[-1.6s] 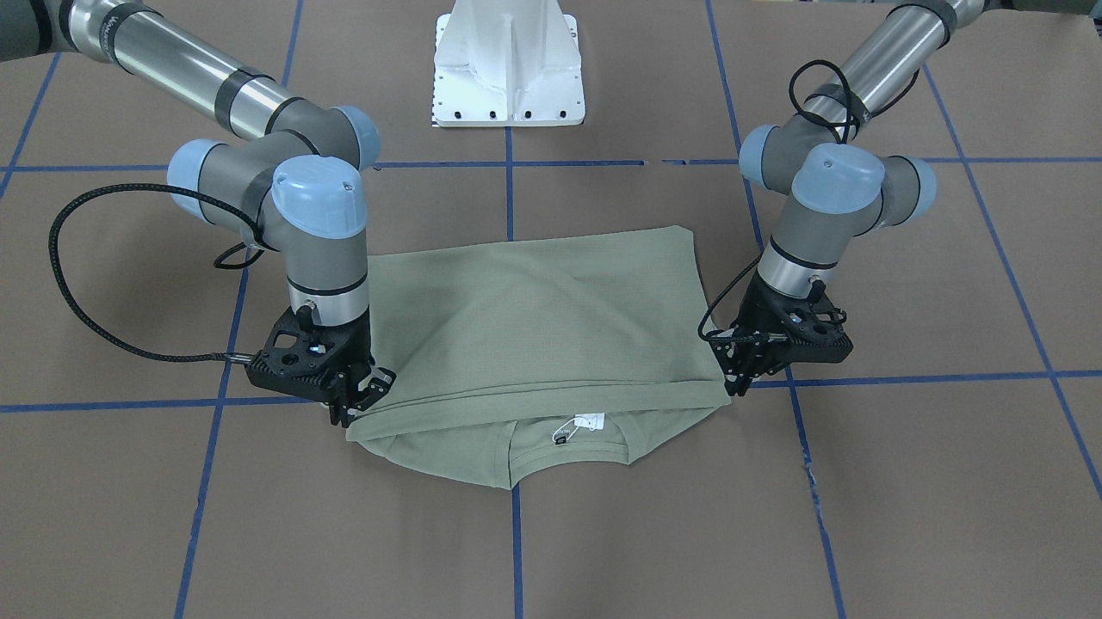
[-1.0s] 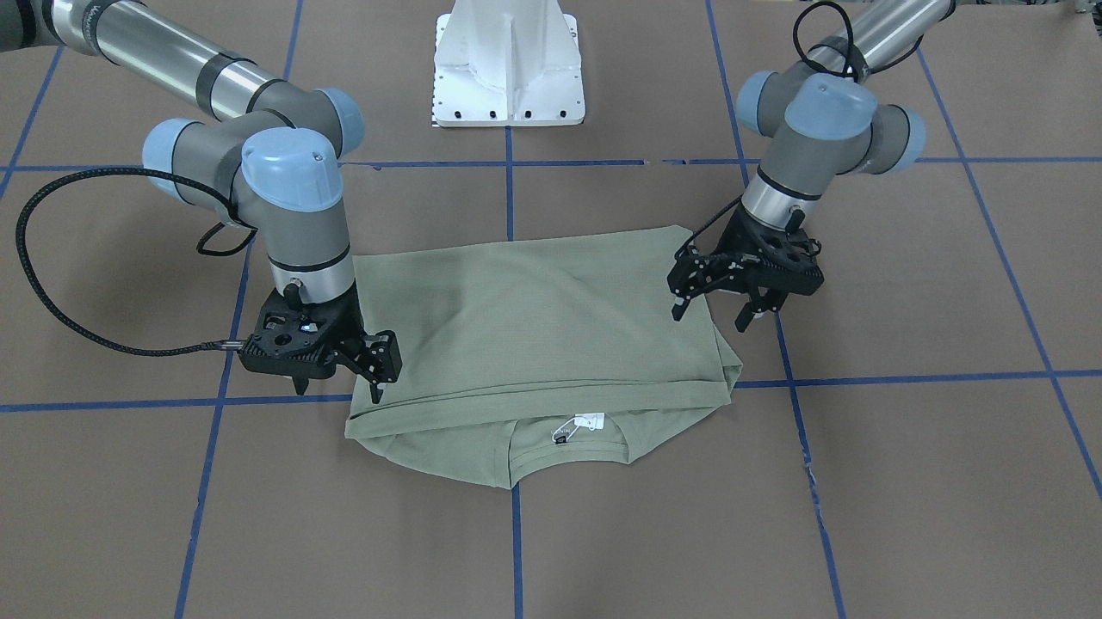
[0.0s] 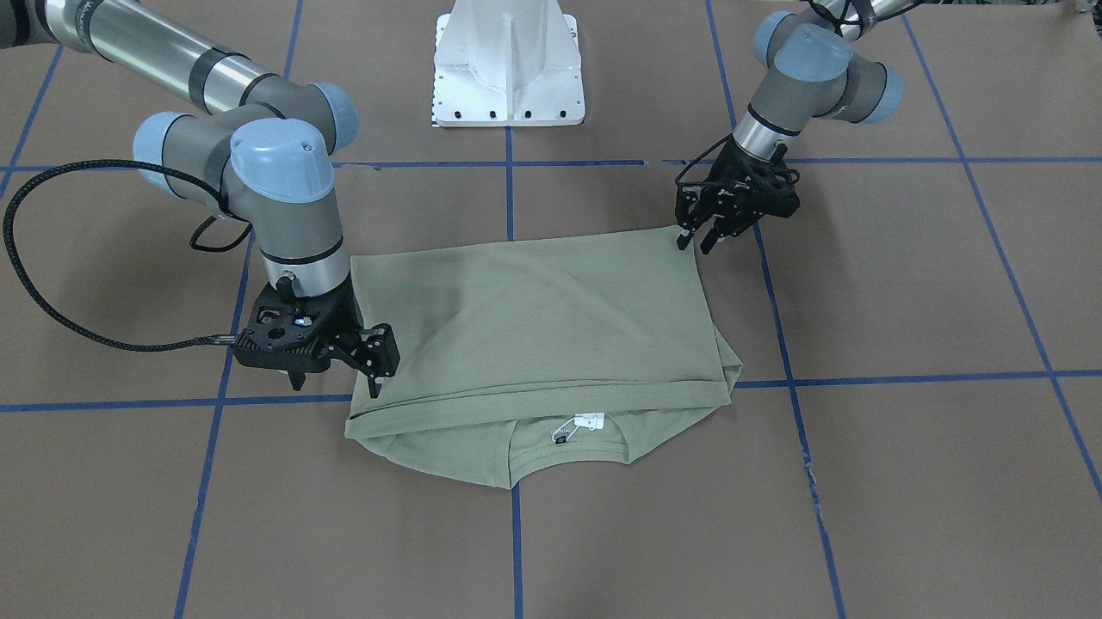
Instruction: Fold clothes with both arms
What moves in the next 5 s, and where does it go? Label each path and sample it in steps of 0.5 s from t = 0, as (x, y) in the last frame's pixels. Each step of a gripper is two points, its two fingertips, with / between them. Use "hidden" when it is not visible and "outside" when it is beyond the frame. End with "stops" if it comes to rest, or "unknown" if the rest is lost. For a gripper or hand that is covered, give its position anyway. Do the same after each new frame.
olive green T-shirt: (539, 351) (539, 351) (539, 351) (556, 362) (586, 382) (613, 402) (632, 420) (652, 438) (659, 445) stops
robot's left gripper: (707, 253)/(676, 246) (688, 242)/(667, 237) (680, 239)/(673, 238) (695, 249)/(693, 249) (784, 338)/(782, 338) (827, 471)/(825, 471) (879, 539)/(874, 539) (890, 528)/(828, 515) (890, 493)/(815, 472) stops
robot's right gripper: (374, 394)/(304, 387) (374, 394)/(305, 387) (375, 394)/(305, 386) (375, 391)/(305, 384) (372, 390)/(302, 383) (373, 390)/(303, 382) (375, 388)/(306, 381) (430, 383)/(363, 376) (512, 404)/(457, 392) (516, 396)/(475, 384) (508, 392)/(471, 381)

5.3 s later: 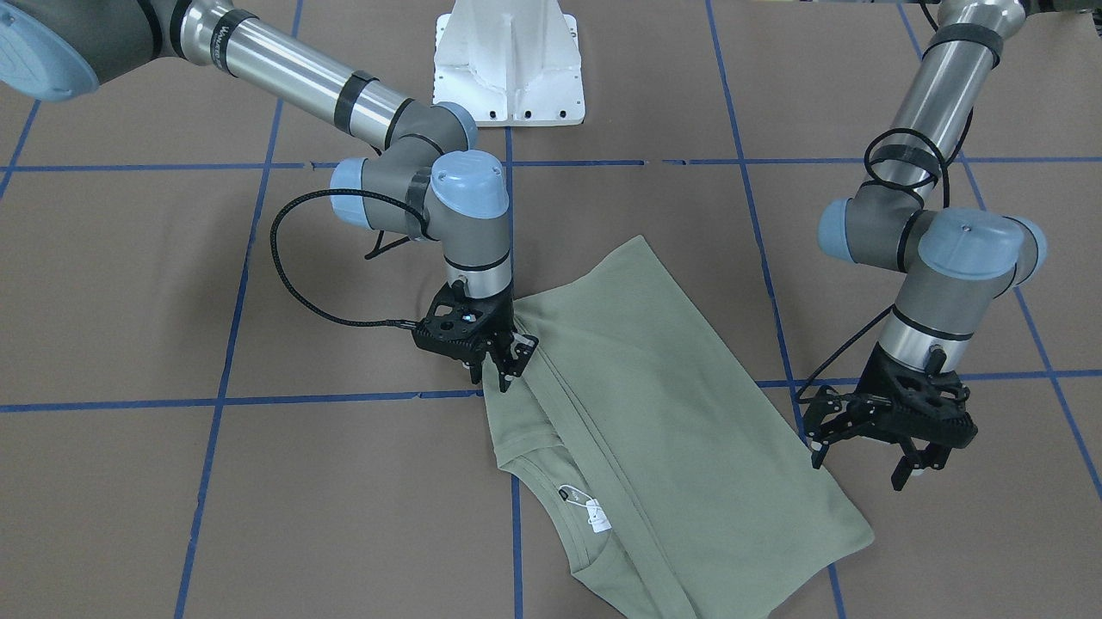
olive green T-shirt: (659, 445) (630, 423) (600, 401) (573, 379) (551, 356) (530, 335) stops
robot's left gripper: (892, 486)/(817, 466) (891, 484)/(817, 464) (890, 481)/(817, 461) (891, 478)/(819, 458) (890, 477)/(818, 455) (889, 476)/(817, 455) (886, 475)/(814, 453) (883, 474)/(811, 452) (873, 470)/(803, 449) stops
robot's right gripper: (505, 389)/(477, 381) (498, 383)/(494, 382) (473, 337)/(471, 337) (447, 232)/(445, 232) (419, 200)/(418, 200) (449, 202)/(412, 202) (480, 213)/(422, 218) (469, 196)/(433, 203) (469, 187)/(440, 194) (458, 191)/(453, 192) (454, 194)/(454, 194)

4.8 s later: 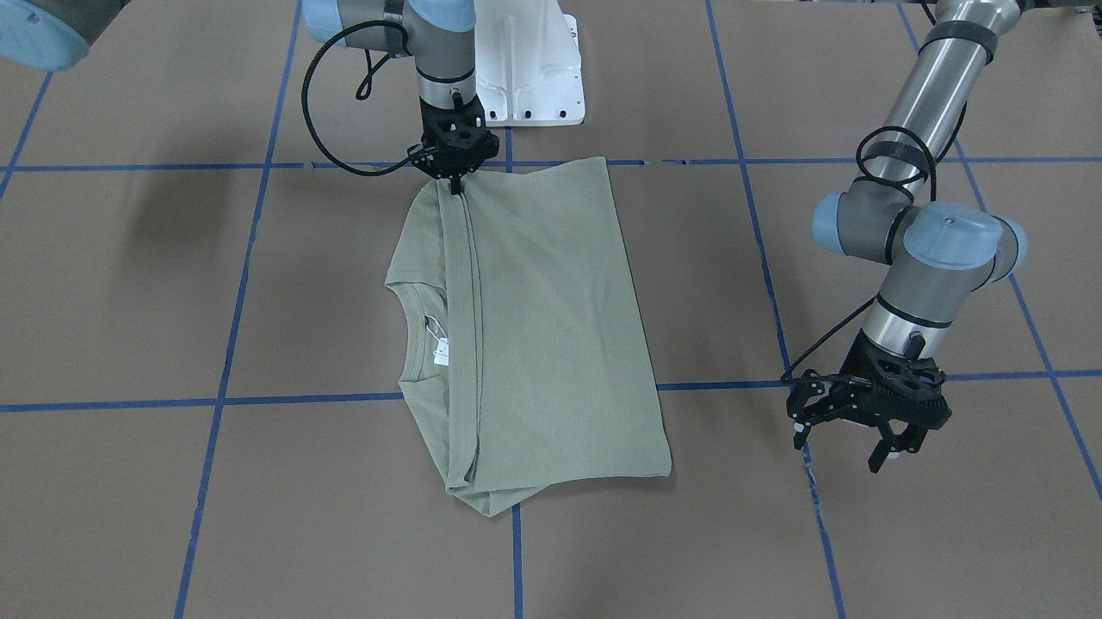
robot's left gripper: (868, 468)/(798, 447) (868, 468)/(798, 447) (868, 469)/(799, 447) (868, 469)/(799, 447) (866, 468)/(796, 447) (832, 446)/(767, 425) (755, 329)/(702, 308) (708, 216)/(660, 201) (659, 193)/(609, 189) (625, 176)/(585, 178) (611, 172)/(582, 176)
robot's right gripper: (455, 192)/(455, 192) (442, 199)/(442, 199) (412, 192)/(412, 192) (425, 180)/(416, 180) (444, 192)/(397, 192) (460, 208)/(401, 213) (456, 207)/(404, 211) (436, 210)/(388, 215) stops

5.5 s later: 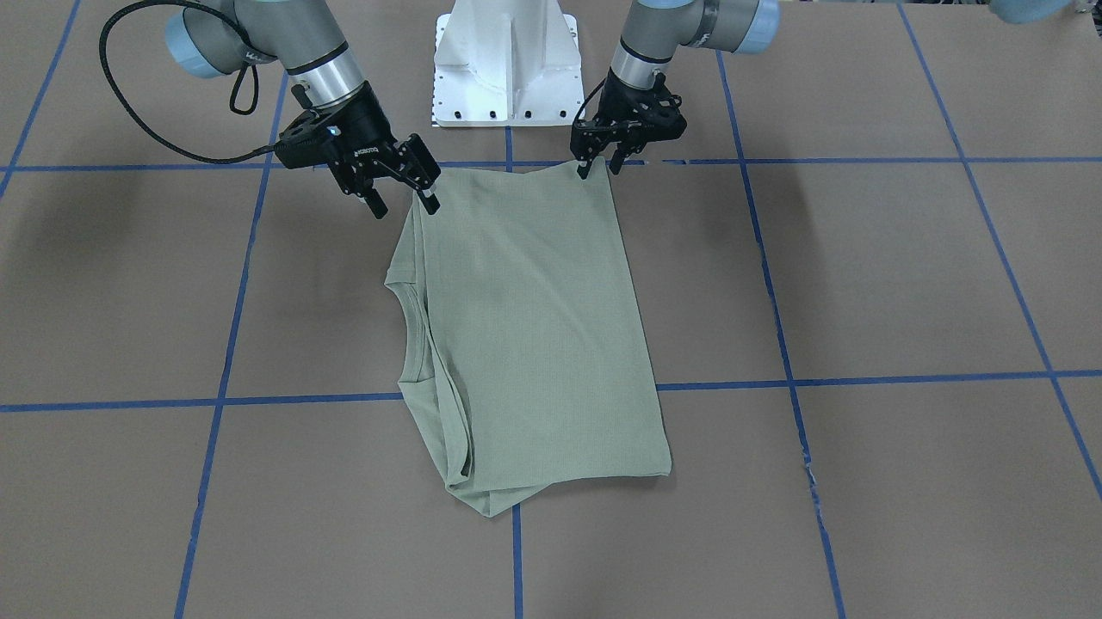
robot's left gripper: (611, 174)/(581, 178) (610, 174)/(580, 178) (601, 175)/(580, 177) (601, 173)/(581, 175) (604, 173)/(584, 174) (606, 172)/(585, 174) (601, 172)/(585, 173) (587, 170)/(587, 170) stops
robot's right gripper: (434, 214)/(386, 218) (434, 214)/(386, 218) (434, 214)/(386, 218) (434, 214)/(386, 218) (432, 216)/(384, 220) (431, 217)/(384, 220) (431, 218)/(384, 220) (433, 220)/(396, 217) (444, 201)/(405, 193) (443, 193)/(406, 185) (445, 195)/(422, 190)

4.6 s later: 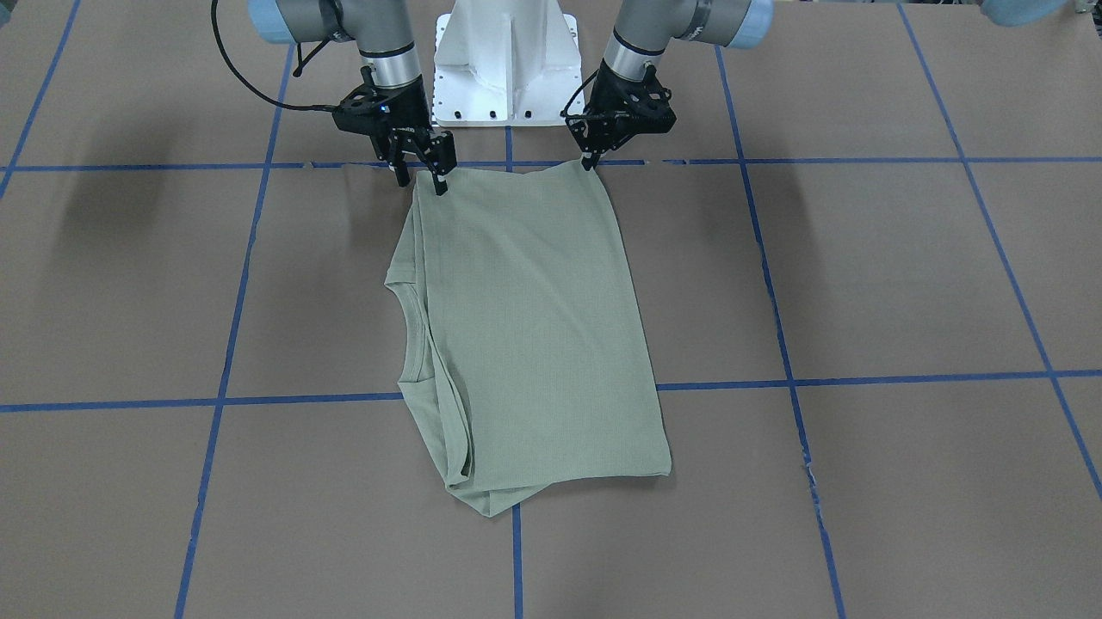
olive green T-shirt: (529, 334) (529, 334) (529, 334) (529, 330) (524, 307) (517, 278) (511, 259) (511, 269) (511, 278) stops
robot's left gripper: (587, 170)/(586, 170) (587, 169)/(586, 169) (586, 169)/(586, 169) (582, 160)/(581, 160) (585, 67)/(584, 67) (592, 69)/(591, 69) (603, 182)/(602, 182) (621, 242)/(621, 242) (614, 289)/(613, 289) (630, 301)/(605, 299) (671, 310)/(611, 302)
robot's right gripper: (442, 194)/(407, 186) (445, 196)/(424, 192) (443, 199)/(425, 195) (438, 191)/(436, 191) (425, 99)/(422, 99) (428, 94)/(425, 94) (439, 191)/(435, 190) (437, 250)/(434, 249) (438, 281)/(434, 280) (428, 312)/(410, 305) (447, 314)/(395, 296)

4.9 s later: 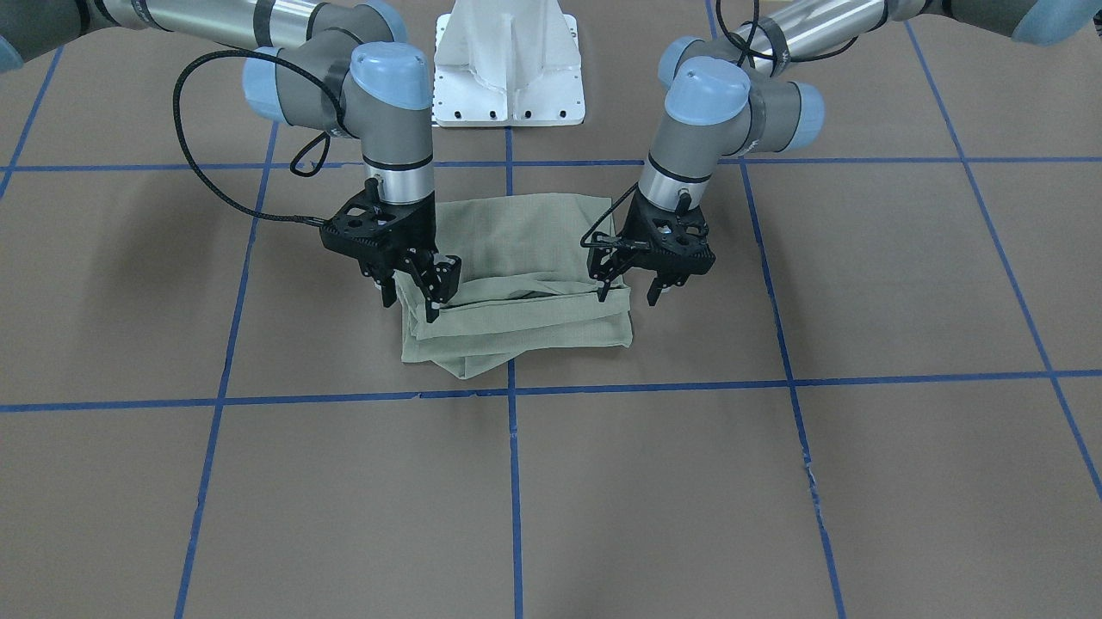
robot's left gripper: (666, 308)/(607, 301) (682, 315)/(621, 303) (684, 313)/(622, 301) (687, 309)/(625, 297) (689, 306)/(628, 294) (674, 296)/(614, 284) (634, 267)/(579, 256) (635, 285)/(579, 277) (680, 386)/(619, 387) (727, 436)/(662, 432) (719, 417)/(654, 408)
robot's right gripper: (440, 318)/(391, 301) (490, 273)/(437, 262) (494, 275)/(441, 269) (477, 332)/(423, 322) (403, 409)/(344, 393) (427, 397)/(361, 383) (444, 378)/(377, 367) (444, 377)/(376, 367) (440, 378)/(372, 368) (439, 378)/(373, 368) (465, 349)/(408, 337)

